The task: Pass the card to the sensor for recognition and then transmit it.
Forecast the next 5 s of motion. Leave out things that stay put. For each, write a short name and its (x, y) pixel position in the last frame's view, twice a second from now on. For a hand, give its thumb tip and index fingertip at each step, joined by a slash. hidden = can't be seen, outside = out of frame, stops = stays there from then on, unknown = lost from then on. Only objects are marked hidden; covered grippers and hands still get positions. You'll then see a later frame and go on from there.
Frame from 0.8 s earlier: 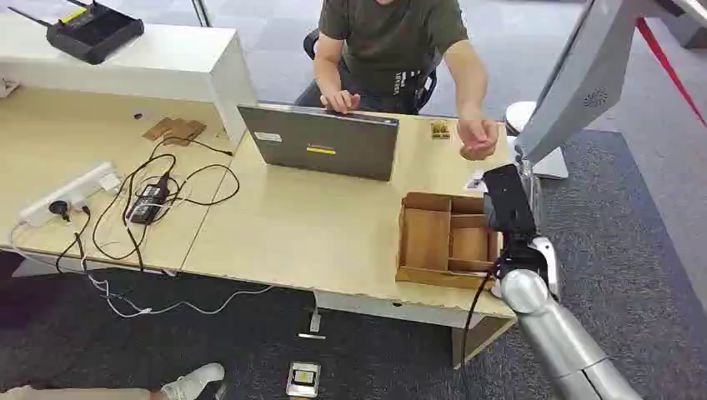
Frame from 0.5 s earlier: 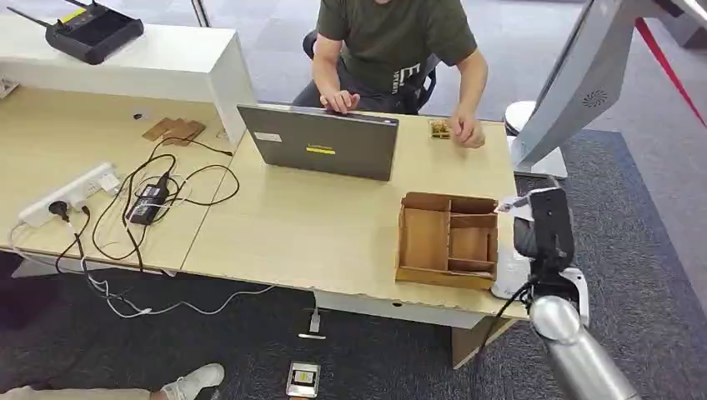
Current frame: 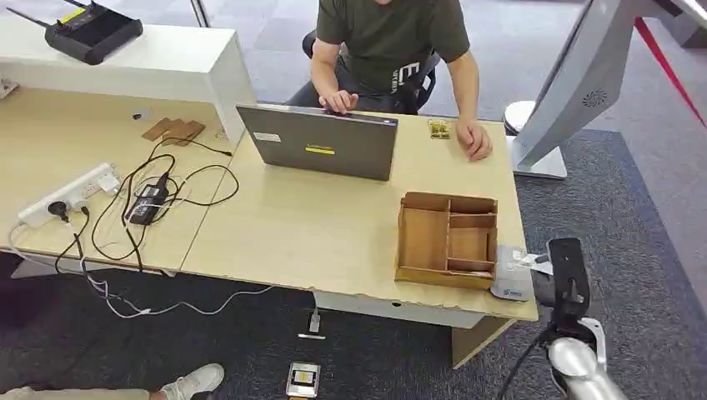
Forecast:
white ID card: (535, 262) (519, 284) (527, 227) (518, 188) (483, 174) (453, 151) (424, 125) (413, 121) stops
robot hand: (542, 269)/(545, 259) (530, 291)/(531, 280) (529, 235)/(533, 222) (516, 197)/(521, 181) (485, 183)/(490, 165) (488, 199)/(503, 159) (501, 222)/(526, 155) (490, 258)/(512, 183) (467, 282)/(483, 216) (456, 298)/(471, 239) (453, 298)/(467, 239)
human hand on the right: (458, 138)/(468, 155) (458, 138)/(467, 155) (457, 138)/(466, 154) (455, 141)/(467, 156) (450, 147)/(473, 162) (437, 130)/(453, 143) (422, 106)/(426, 118) (412, 96)/(409, 106) (397, 41)/(397, 42) (388, 7)/(388, 0) (385, 5)/(387, 0)

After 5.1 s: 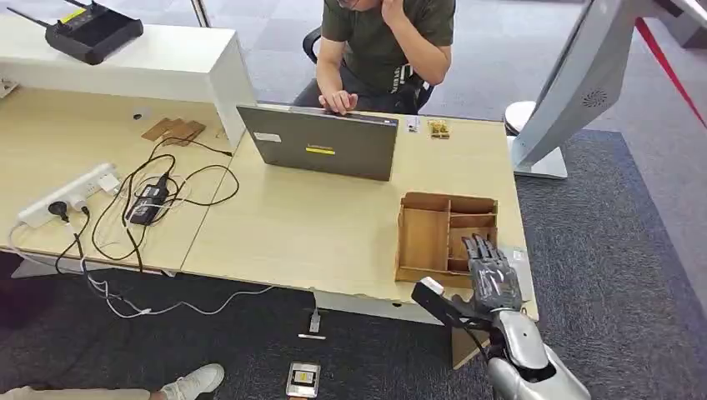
tan card: (473, 266) (473, 266) (473, 266) (473, 266) (471, 273) (473, 262) (458, 205) (444, 172) (436, 157) (437, 117) (437, 93)
robot hand: (453, 298)/(466, 239) (450, 298)/(462, 238) (455, 296)/(468, 236) (465, 285)/(473, 248) (474, 282)/(477, 261) (475, 267)/(478, 243) (461, 211)/(458, 193) (449, 178)/(443, 162) (474, 201)/(468, 179) (549, 255)/(535, 222) (594, 287)/(576, 248)
human hand on the right: (384, 4)/(387, 0) outside outside outside outside (415, 6)/(425, 0) (426, 48)/(434, 54) (425, 106)/(434, 119) (419, 142)/(430, 155) (431, 106)/(438, 119) (437, 85)/(442, 97)

